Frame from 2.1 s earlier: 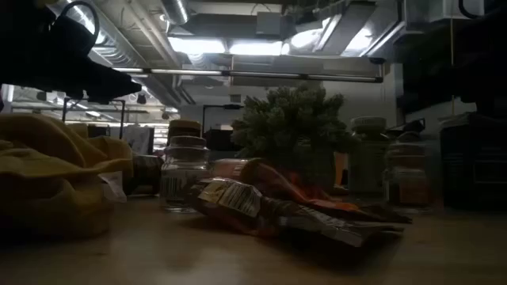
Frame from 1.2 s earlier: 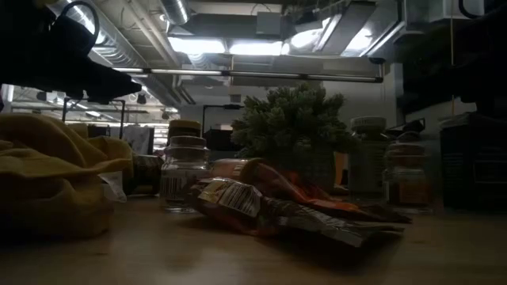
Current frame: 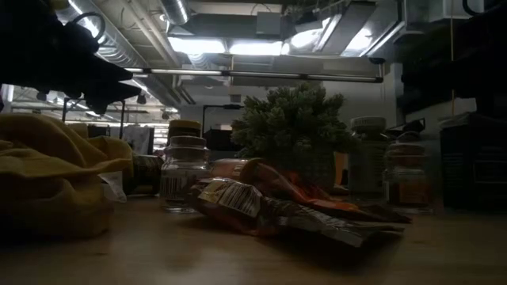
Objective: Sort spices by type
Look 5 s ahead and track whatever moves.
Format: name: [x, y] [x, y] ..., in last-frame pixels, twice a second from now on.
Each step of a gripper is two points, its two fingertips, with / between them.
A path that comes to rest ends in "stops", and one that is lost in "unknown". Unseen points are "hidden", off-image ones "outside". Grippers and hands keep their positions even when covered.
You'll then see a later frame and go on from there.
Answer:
spice jar with yellow lid: [184, 157] [184, 157] [184, 157] [184, 157] [184, 157] [184, 157] [184, 157] [186, 157] [189, 157] [193, 156] [205, 140]
robot's left gripper: [140, 92]/[132, 79] [143, 85]/[138, 69] [147, 42]/[141, 27] [164, 64]/[163, 47] [182, 83]/[180, 72] [168, 123]/[165, 116] [176, 149]/[172, 148] [189, 156]/[188, 156] [195, 155]/[195, 155] [196, 154]/[197, 153] [210, 136]/[213, 134]

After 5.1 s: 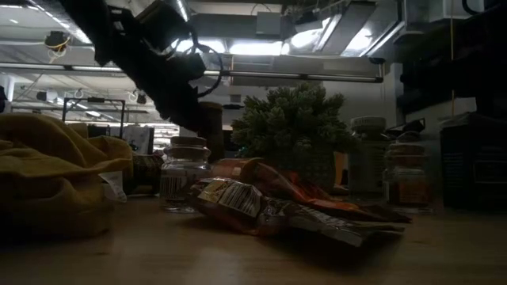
spice jar with yellow lid: [208, 137] [165, 136] [123, 134] [90, 137] [91, 154] stops
robot's left gripper: [207, 132]/[210, 130] [163, 98]/[167, 94] [101, 103]/[109, 101] [82, 132]/[92, 132] [84, 149]/[97, 149] [84, 154]/[100, 153] [83, 152]/[99, 150] [71, 159]/[88, 153] [53, 163]/[72, 155] [63, 147]/[79, 134] [72, 113]/[84, 93]
robot's right gripper: [413, 74]/[401, 78] [413, 75]/[401, 78] [413, 75]/[401, 78] [413, 75]/[401, 78] [413, 75]/[401, 78] [413, 75]/[401, 78] [413, 75]/[401, 78] [413, 74]/[401, 78] [413, 74]/[401, 78] [413, 73]/[401, 77] [404, 53]/[395, 60]

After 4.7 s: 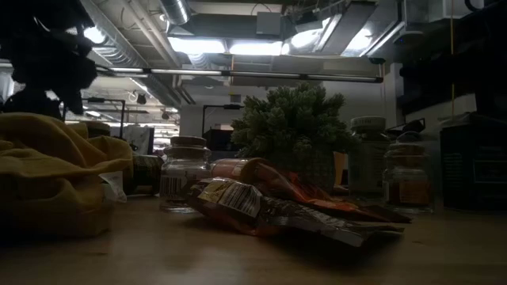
bottle with white cap: [368, 158] [368, 158] [368, 158] [368, 158] [368, 158] [368, 158] [368, 158] [368, 158] [365, 150] [348, 111] [333, 103]
robot's left gripper: [66, 132]/[80, 115] [72, 110]/[84, 90] [98, 96]/[105, 74] [126, 70]/[128, 45] [127, 71]/[129, 48] [126, 73]/[128, 50] [124, 75]/[126, 53] [124, 76]/[127, 53] [125, 75]/[127, 53] [126, 76]/[129, 55] [132, 78]/[134, 61]
robot's right gripper: [412, 66]/[400, 71] [396, 61]/[391, 69] [397, 49]/[389, 67] [395, 38]/[383, 56] [372, 80]/[360, 88] [369, 106]/[353, 112] [368, 118]/[352, 123] [369, 141]/[353, 143] [367, 139]/[353, 140] [350, 89]/[338, 92] [321, 79]/[318, 79]

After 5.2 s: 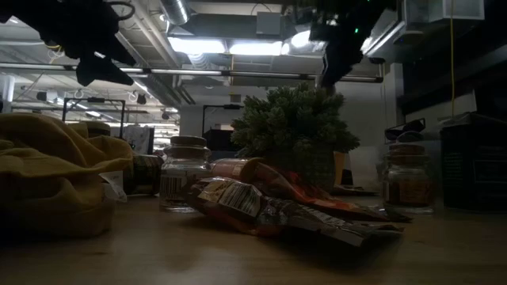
dark spice container: hidden hidden hidden hidden hidden hidden hidden hidden hidden [243, 114] [246, 78]
robot's left gripper: [134, 83]/[136, 67] [156, 81]/[158, 66] [166, 92]/[169, 79] [185, 91]/[189, 79] [223, 100]/[227, 95] [232, 141]/[237, 140] [235, 159]/[239, 160] [248, 167]/[252, 170] [249, 163]/[252, 164] [249, 114]/[252, 112] [234, 74]/[237, 72]
robot's right gripper: [319, 90]/[318, 89] [320, 130]/[320, 130] [320, 151]/[319, 150] [323, 154]/[323, 151] [325, 155]/[325, 151] [329, 144]/[328, 142] [320, 123]/[320, 121] [313, 113]/[313, 112] [303, 108]/[301, 108] [286, 96]/[281, 98] [259, 71]/[257, 80]

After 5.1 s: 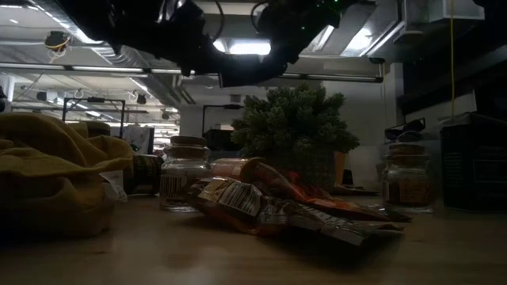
dark spice container: [246, 71] [245, 63] [242, 69] [239, 76] [241, 87] [250, 104] [253, 121] [247, 131] [239, 143] stops
robot's left gripper: [232, 68]/[235, 65] [232, 60]/[234, 57] [230, 64]/[233, 61] [229, 69]/[232, 66] [220, 82]/[226, 79] [214, 85]/[221, 83] [200, 107]/[207, 106] [199, 108]/[206, 106] [196, 112]/[203, 111] [210, 126]/[218, 126] [207, 138]/[218, 139]
robot's right gripper: [256, 69]/[254, 78] [247, 56]/[244, 65] [245, 62]/[244, 65] [243, 68]/[242, 71] [242, 83]/[242, 86] [254, 101]/[255, 100] [259, 118]/[260, 116] [246, 113]/[247, 112] [249, 135]/[249, 132] [248, 137]/[248, 135] [245, 137]/[245, 135]

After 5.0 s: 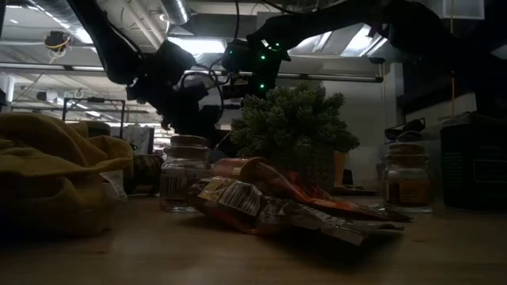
robot's left gripper: [207, 138]/[218, 139] [208, 148]/[220, 149] [208, 148]/[220, 149] [209, 123]/[220, 124] [211, 105]/[220, 104] [217, 107]/[223, 106] [221, 104]/[225, 103] [221, 105]/[224, 104] [219, 108]/[223, 107] [218, 110]/[221, 108] [217, 111]/[220, 110]
robot's right gripper: [245, 137]/[245, 135] [239, 136]/[239, 134] [236, 134]/[236, 132] [253, 115]/[253, 113] [285, 69]/[286, 73] [319, 32]/[316, 42] [420, 46]/[403, 57] [465, 53]/[437, 66] [463, 53]/[438, 66] [483, 71]/[441, 86] outside/[465, 113]

